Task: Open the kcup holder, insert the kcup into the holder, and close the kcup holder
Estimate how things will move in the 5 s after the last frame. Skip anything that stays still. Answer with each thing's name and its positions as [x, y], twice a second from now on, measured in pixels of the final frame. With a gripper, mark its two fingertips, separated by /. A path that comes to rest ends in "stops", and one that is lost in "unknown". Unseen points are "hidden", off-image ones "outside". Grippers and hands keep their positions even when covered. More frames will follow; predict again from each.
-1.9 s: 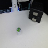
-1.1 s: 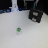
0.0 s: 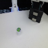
black k-cup holder drawer with silver handle: [36, 13] [36, 13] [36, 13] [36, 13] [36, 13] [36, 13] [36, 14] [36, 15] [35, 17] [35, 18] [35, 19]
robot gripper: [32, 8]/[39, 10] [33, 9]/[40, 11] [33, 11]/[39, 14] [33, 13]/[39, 15] [33, 14]/[38, 16] [33, 14]/[38, 16] [33, 15]/[37, 17] [32, 17]/[37, 20] [31, 20]/[36, 22] [30, 22]/[36, 25] [29, 24]/[36, 27]

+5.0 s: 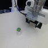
robot gripper: [29, 24]/[36, 27] [28, 23]/[36, 28] [26, 22]/[34, 29] [25, 21]/[30, 29] [23, 21]/[26, 30] [21, 23]/[22, 32] [19, 26]/[19, 35] [19, 29]/[19, 37] [20, 28]/[20, 36] [19, 29]/[20, 36] [19, 30]/[19, 35]

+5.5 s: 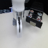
white k-cup with green lid: hidden hidden hidden [30, 11] [34, 9] [36, 10] [36, 11] [36, 12] [35, 13] [35, 13] [35, 13]
robot gripper: [19, 30]/[19, 34] [23, 23]/[24, 26] [26, 15]/[28, 19] [29, 9]/[32, 12] [32, 7]/[36, 10] [34, 8]/[38, 10] [35, 9]/[39, 11] [34, 11]/[38, 12] [34, 11]/[38, 13] [33, 11]/[37, 13] [34, 11]/[38, 13]

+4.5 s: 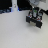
white k-cup with green lid: [35, 13] [35, 13] [35, 14] [35, 16] [35, 16] [35, 17] [35, 17] [35, 17] hidden hidden hidden
robot gripper: [33, 11]/[37, 13] [34, 11]/[38, 13] [33, 13]/[37, 14] [33, 13]/[38, 15] [33, 12]/[39, 15] [32, 12]/[40, 15] [31, 13]/[40, 17] [30, 15]/[39, 19] [30, 18]/[39, 22] [30, 22]/[38, 25] [31, 23]/[39, 25]

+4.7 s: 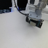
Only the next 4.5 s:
black k-cup holder drawer with silver handle: [35, 18] [35, 17] [35, 16] [36, 15] [36, 14] [36, 13] stops
robot gripper: [30, 23]/[38, 26] [32, 22]/[39, 24] [33, 21]/[40, 22] [35, 19]/[42, 20] [37, 17]/[43, 17] [38, 15]/[43, 15] [38, 15]/[43, 15] [39, 15]/[44, 15] [40, 15]/[45, 15] [41, 16]/[46, 15]

